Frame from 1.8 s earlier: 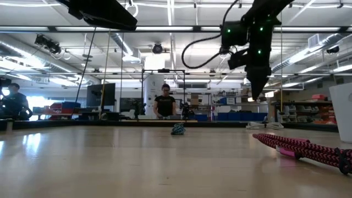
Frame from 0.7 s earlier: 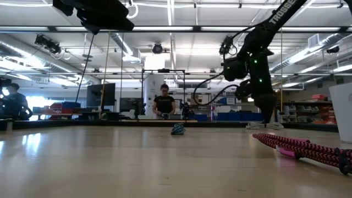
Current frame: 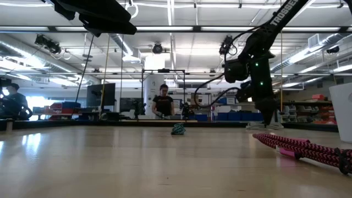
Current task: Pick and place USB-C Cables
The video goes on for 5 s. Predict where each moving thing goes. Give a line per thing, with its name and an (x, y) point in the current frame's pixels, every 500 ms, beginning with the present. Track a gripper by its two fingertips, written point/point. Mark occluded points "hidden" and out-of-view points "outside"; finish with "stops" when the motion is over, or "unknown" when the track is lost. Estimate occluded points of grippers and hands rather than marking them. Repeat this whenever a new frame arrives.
white coiled cable: (265, 126) (265, 126) (265, 126) (266, 126) (266, 125) (266, 125) (266, 125) (267, 125) (268, 126) (273, 126) (273, 122)
robot's right gripper: (268, 125)/(267, 121) (265, 124)/(265, 124) (267, 129)/(267, 127) (268, 126)/(268, 126) (262, 121)/(262, 121) (255, 120)/(255, 117) (264, 125)/(264, 120) (267, 127)/(269, 123) (268, 130)/(269, 125) (273, 128)/(273, 128) (277, 128)/(277, 128)

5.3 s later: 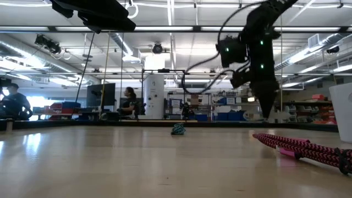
white coiled cable: (267, 116) (287, 88) (337, 68) hidden hidden hidden hidden hidden hidden hidden hidden
robot's left gripper: (135, 29)/(128, 18) (134, 28)/(125, 18) (134, 27)/(124, 18) (134, 27)/(124, 17) (134, 27)/(124, 17) (134, 27)/(125, 17) (135, 30)/(128, 22) (151, 64)/(157, 60) (152, 97)/(159, 94) (169, 107)/(176, 102) (177, 117)/(186, 112)
robot's right gripper: (266, 116)/(266, 116) (294, 84)/(293, 84) outside outside outside outside (287, 68)/(278, 78) (287, 86)/(280, 89) stops

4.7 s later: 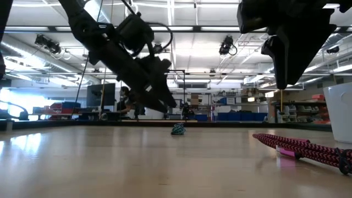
teal braided cable: (178, 129) (180, 129) (173, 129) (166, 129) (164, 129) (168, 100) (160, 65) (154, 54) (154, 53) (169, 53) (205, 54)
robot's left gripper: (168, 109)/(176, 104) (181, 127)/(191, 125) (173, 119)/(182, 121) (162, 130)/(170, 134) (164, 133)/(166, 135) (175, 105)/(176, 106) (159, 64)/(160, 64) (159, 53)/(159, 53) (159, 52)/(160, 52) (158, 54)/(158, 54) (150, 26)/(151, 25)
robot's right gripper: (290, 85)/(281, 89) (293, 84)/(283, 88) (301, 82)/(289, 87) (299, 80)/(287, 86) (292, 81)/(281, 85) (254, 78)/(249, 76) (196, 35)/(196, 35) (192, 47)/(192, 47) (190, 51)/(190, 50) (190, 48)/(190, 48) (198, 57)/(198, 57)

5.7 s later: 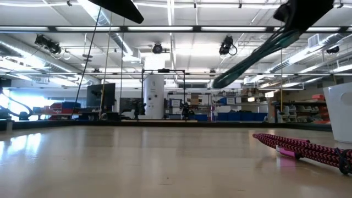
teal braided cable: (257, 57) hidden hidden hidden (335, 83) (332, 86) (341, 99) (341, 101) (341, 103) hidden hidden
robot's left gripper: (140, 21)/(141, 22) (140, 21)/(141, 22) (140, 21)/(141, 22) (140, 22)/(140, 23) (140, 22)/(140, 23) (139, 22)/(140, 23) (140, 22)/(140, 23) (140, 23)/(140, 26) (143, 21)/(138, 21) (139, 38)/(131, 42) (136, 54)/(128, 59)
robot's right gripper: (284, 46)/(284, 47) outside outside outside outside outside outside outside outside outside/(344, 126) (308, 156)/(306, 159)

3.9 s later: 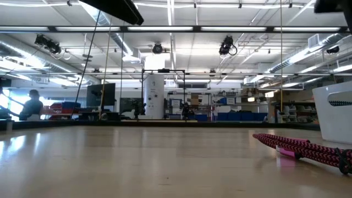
pink and black braided cable: (308, 151) (306, 152) (304, 153) (301, 153) (294, 131) (303, 61) (334, 43) hidden hidden hidden hidden
robot's left gripper: (140, 25)/(135, 25) (142, 30)/(134, 32) (135, 54)/(127, 59) (137, 54)/(129, 58) (135, 54)/(128, 57) (135, 54)/(128, 57) (133, 56)/(126, 60) (133, 56)/(126, 60) (133, 56)/(126, 60) (133, 56)/(126, 59) (134, 55)/(128, 58)
robot's right gripper: outside outside (307, 135)/(306, 144) (307, 178)/(305, 172) (302, 164)/(301, 163) (291, 44)/(291, 45) outside outside outside outside (305, 48)/(299, 49)

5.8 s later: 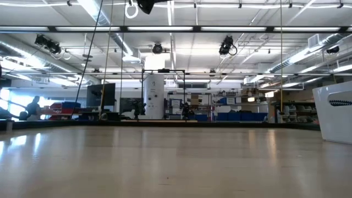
teal braided cable: (341, 103) (341, 103) (341, 103) (341, 103) (341, 103) (341, 103) (324, 103) hidden hidden hidden hidden
pink and black braided cable: hidden hidden hidden hidden hidden hidden hidden hidden (242, 95) (195, 98) (191, 100)
white plastic bin: (335, 113) (335, 113) (335, 113) (335, 113) (335, 113) (335, 113) (329, 112) (287, 114) (225, 116) (178, 116) (175, 116)
robot's left gripper: outside (164, 25)/(164, 23) (133, 12)/(132, 11) (110, 21)/(109, 19) (109, 24)/(108, 22) (109, 26)/(108, 25) (108, 26)/(107, 25) (108, 26)/(108, 25) (108, 26)/(108, 25) (105, 23)/(104, 21) (105, 23)/(104, 22)
robot's right gripper: outside (224, 20)/(222, 24) (252, 34)/(251, 37) (306, 56)/(301, 62) (334, 91)/(325, 90) (347, 94)/(338, 93) (348, 113)/(344, 113) (276, 115)/(276, 115) (194, 111)/(194, 111) (166, 113)/(166, 113) (168, 113)/(168, 113)

